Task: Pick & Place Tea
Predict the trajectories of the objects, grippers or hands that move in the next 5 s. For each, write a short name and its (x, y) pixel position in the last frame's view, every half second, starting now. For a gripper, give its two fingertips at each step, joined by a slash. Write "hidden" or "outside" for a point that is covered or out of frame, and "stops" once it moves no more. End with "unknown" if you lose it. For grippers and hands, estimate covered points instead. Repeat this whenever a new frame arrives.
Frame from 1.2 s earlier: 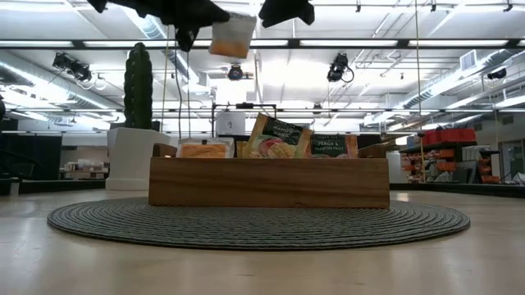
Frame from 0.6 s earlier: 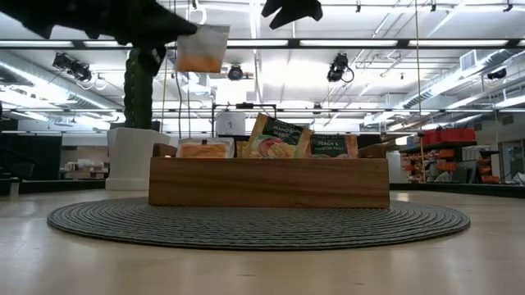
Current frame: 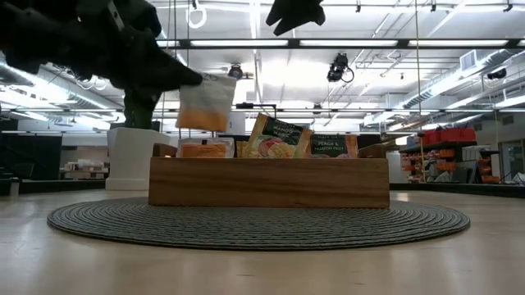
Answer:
white and orange Tazo tea packet: (206, 102) (205, 126) (205, 150) (204, 170) stops
robot's left gripper: (199, 81)/(199, 81) (202, 116)/(202, 116) (200, 127)/(200, 125) (207, 68)/(205, 47) (173, 4)/(173, 2) (159, 42)/(159, 42) (158, 69)/(158, 69) (142, 58)/(142, 58) (129, 59)/(129, 59) (136, 79)/(136, 79) (138, 89)/(138, 89)
robot's right gripper: (267, 23)/(275, 33) (270, 26)/(277, 36) (269, 26)/(277, 36) (256, 17)/(264, 30) outside/(250, 4) (297, 28)/(297, 28) (342, 91)/(342, 91) (375, 94)/(375, 94) (399, 95)/(399, 95) (409, 90)/(409, 90) (410, 95)/(410, 95)

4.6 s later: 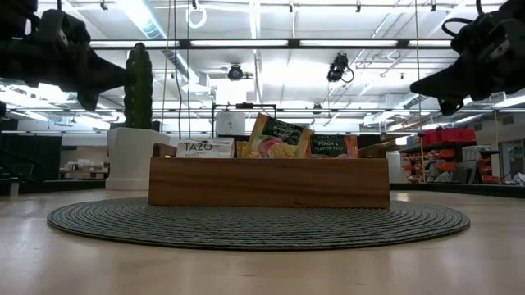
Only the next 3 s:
robot's left gripper: (137, 79)/(137, 79) (138, 92)/(138, 91) stops

